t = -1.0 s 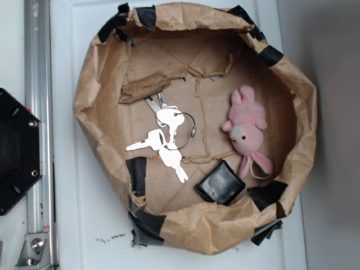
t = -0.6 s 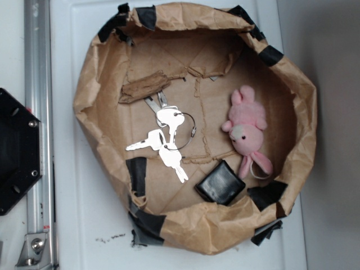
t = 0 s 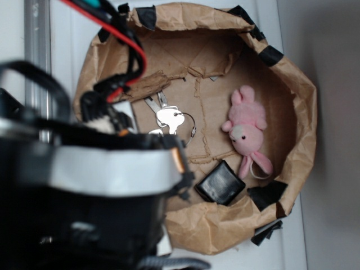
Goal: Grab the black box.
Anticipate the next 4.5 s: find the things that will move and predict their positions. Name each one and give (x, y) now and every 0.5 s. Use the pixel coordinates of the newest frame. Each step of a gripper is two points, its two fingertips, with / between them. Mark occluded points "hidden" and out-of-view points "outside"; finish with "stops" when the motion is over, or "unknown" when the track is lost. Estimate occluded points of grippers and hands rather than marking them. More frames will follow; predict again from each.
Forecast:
black robot gripper: (160, 239)/(127, 113) (144, 155)/(190, 146) (183, 163)/(231, 156) (188, 170)/(232, 161) (192, 177)/(234, 167) (202, 182)/(241, 170) (206, 190)/(243, 170) (209, 190)/(242, 171) (214, 187)/(237, 174) (202, 183)/(226, 169)

